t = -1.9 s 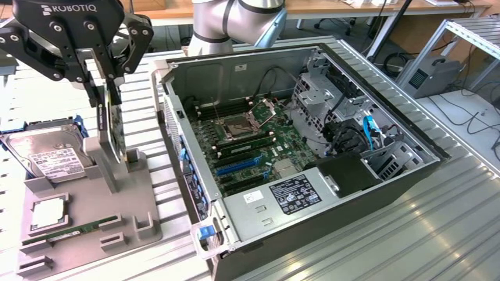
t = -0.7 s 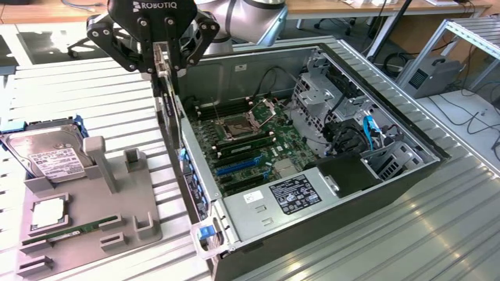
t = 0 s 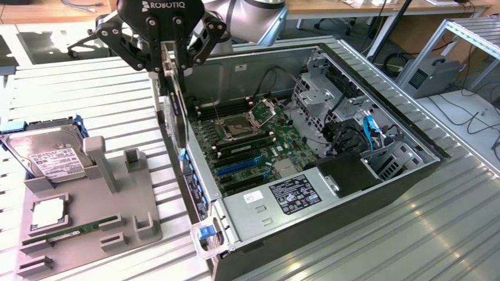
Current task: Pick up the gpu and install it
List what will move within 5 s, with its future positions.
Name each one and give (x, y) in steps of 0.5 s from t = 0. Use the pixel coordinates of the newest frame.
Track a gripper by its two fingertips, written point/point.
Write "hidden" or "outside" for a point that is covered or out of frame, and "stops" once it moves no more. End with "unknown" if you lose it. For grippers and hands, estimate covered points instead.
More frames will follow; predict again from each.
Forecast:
graphics card: (176, 100) (178, 99) (181, 99) (184, 98) (186, 98) (189, 97) (192, 97) (196, 96) (199, 96) (202, 95) (205, 95)
gripper: (180, 89)/(167, 91) (182, 89)/(169, 91) (185, 88)/(172, 90) (187, 88)/(175, 90) (190, 88)/(177, 89) (193, 87)/(180, 89) (196, 87)/(183, 88) (199, 86)/(186, 88) (202, 86)/(190, 87) (205, 85)/(193, 87) (208, 85)/(196, 86)

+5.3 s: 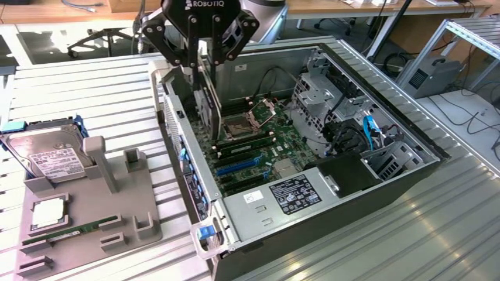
graphics card: (207, 94) (210, 94) (213, 94) (216, 94) (218, 93) (221, 93) (223, 93) (225, 92) (228, 92) (231, 91) (233, 91)
gripper: (210, 84)/(197, 86) (212, 84)/(201, 85) (215, 83)/(203, 85) (217, 83)/(206, 85) (220, 83)/(208, 84) (222, 82)/(211, 84) (225, 82)/(213, 83) (227, 81)/(216, 83) (229, 81)/(218, 83) (232, 81)/(220, 82) (235, 80)/(224, 82)

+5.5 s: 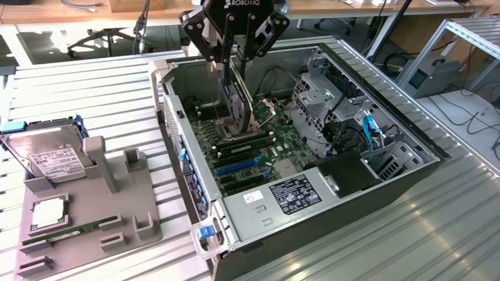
graphics card: (236, 91) (239, 90) (241, 90) (244, 89) (247, 89) (249, 88) (251, 88) (253, 87) (256, 87) (259, 86) (262, 86)
gripper: (238, 80)/(227, 81) (240, 79)/(229, 81) (242, 79)/(231, 80) (244, 79)/(233, 80) (247, 78)/(236, 80) (249, 78)/(238, 79) (251, 77)/(241, 79) (254, 77)/(243, 78) (256, 77)/(246, 78) (260, 76)/(249, 77) (263, 76)/(253, 77)

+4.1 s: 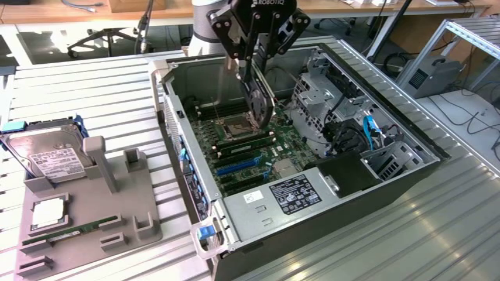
graphics card: (257, 87) (260, 86) (263, 86) (266, 85) (270, 85) (273, 84) (275, 85) (277, 85) (279, 86) stops
gripper: (257, 76)/(247, 78) (260, 76)/(250, 77) (264, 75)/(253, 77) (267, 75)/(257, 76) (271, 74)/(261, 76) (274, 74)/(264, 75) (276, 75)/(266, 76) (278, 76)/(268, 77) (280, 76)/(270, 77) (283, 76)/(274, 77) (285, 76)/(275, 77)

